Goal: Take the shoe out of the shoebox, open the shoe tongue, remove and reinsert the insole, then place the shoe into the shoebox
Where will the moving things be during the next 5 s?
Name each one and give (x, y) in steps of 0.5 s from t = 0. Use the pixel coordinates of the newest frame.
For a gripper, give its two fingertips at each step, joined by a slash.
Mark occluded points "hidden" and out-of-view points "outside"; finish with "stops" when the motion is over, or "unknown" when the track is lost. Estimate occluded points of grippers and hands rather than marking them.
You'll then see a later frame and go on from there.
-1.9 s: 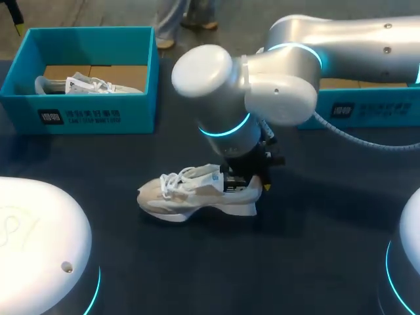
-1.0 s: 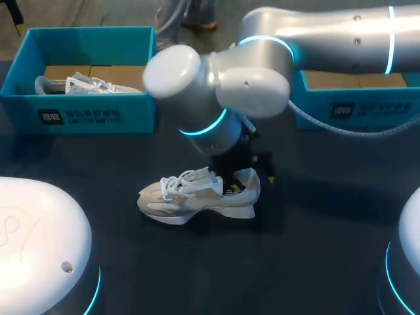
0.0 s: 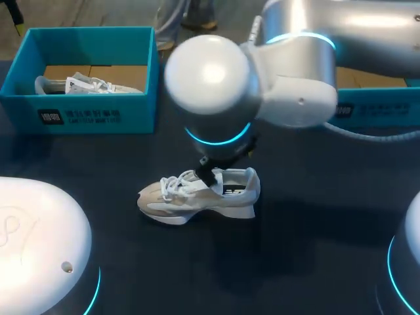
robot's right gripper: (215, 180)/(244, 155) (238, 187)/(253, 151) (249, 189)/(247, 150) (255, 191)/(254, 154) (260, 201)/(255, 165) (262, 198)/(257, 163) (283, 203)/(280, 170) (289, 207)/(287, 175) (285, 205)/(283, 175) (285, 204)/(284, 173) (281, 204)/(283, 173)

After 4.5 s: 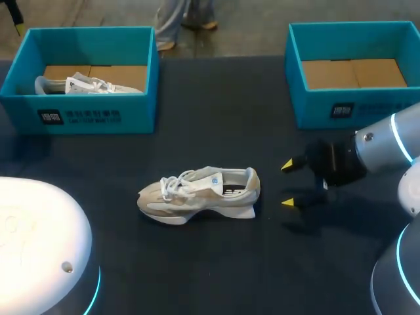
robot's right gripper: (285, 204)/(284, 173) (281, 204)/(283, 173) (268, 200)/(269, 170) (252, 207)/(253, 178) (245, 208)/(245, 180) (242, 213)/(242, 185) (237, 214)/(239, 185) stops

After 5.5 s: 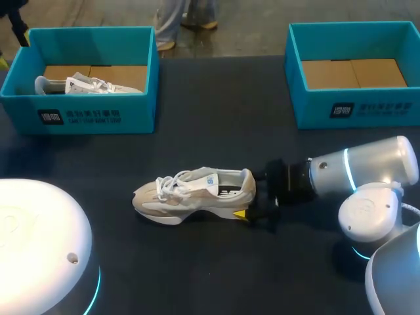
robot's left gripper: (25, 48)/(7, 68) (41, 69)/(43, 89) (36, 74)/(52, 91) (36, 74)/(52, 92) (35, 77)/(55, 93) (57, 90)/(88, 98) (85, 101)/(119, 106) (115, 127)/(151, 132) (129, 144)/(166, 150) (133, 146)/(170, 150) (161, 153)/(198, 159)

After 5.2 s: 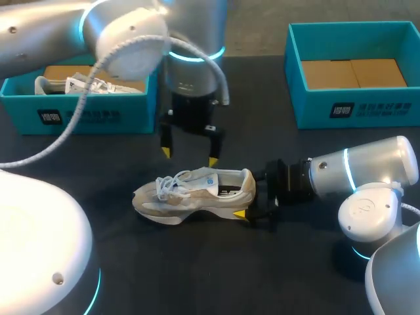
robot's left gripper: (172, 155)/(208, 162) (187, 163)/(221, 174) (191, 169)/(223, 182) (190, 175)/(221, 188) (180, 175)/(212, 188) (172, 173)/(206, 184) (180, 183)/(190, 185) (166, 180)/(168, 180) (149, 189)/(150, 189) (137, 196)/(155, 197) (130, 185)/(166, 189)

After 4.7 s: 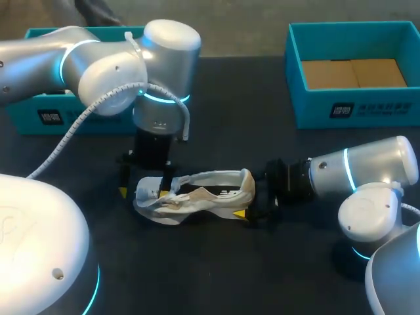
robot's left gripper: (128, 195)/(157, 197) (140, 173)/(175, 180) (164, 148)/(186, 158) (185, 154)/(185, 154) (186, 155)/(186, 155) (209, 163)/(209, 163) (214, 182)/(214, 182) (211, 194)/(210, 195) (212, 199)/(210, 203) (214, 198)/(208, 207) (215, 199)/(212, 204)

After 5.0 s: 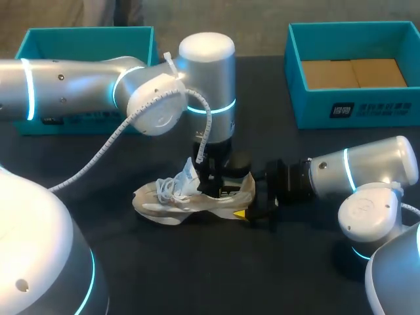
black insole with white logo: (197, 198) (198, 192) (198, 187) (199, 183) (204, 182) (211, 184) (212, 185) stops
robot's left gripper: (215, 199)/(212, 204) (213, 193)/(212, 193) (208, 181)/(208, 182) (203, 175)/(203, 176) (217, 173)/(216, 174) (227, 169)/(222, 181) (229, 162)/(221, 186) (231, 170)/(226, 192) (233, 173)/(230, 196) (231, 173)/(230, 193) (228, 172)/(228, 191)

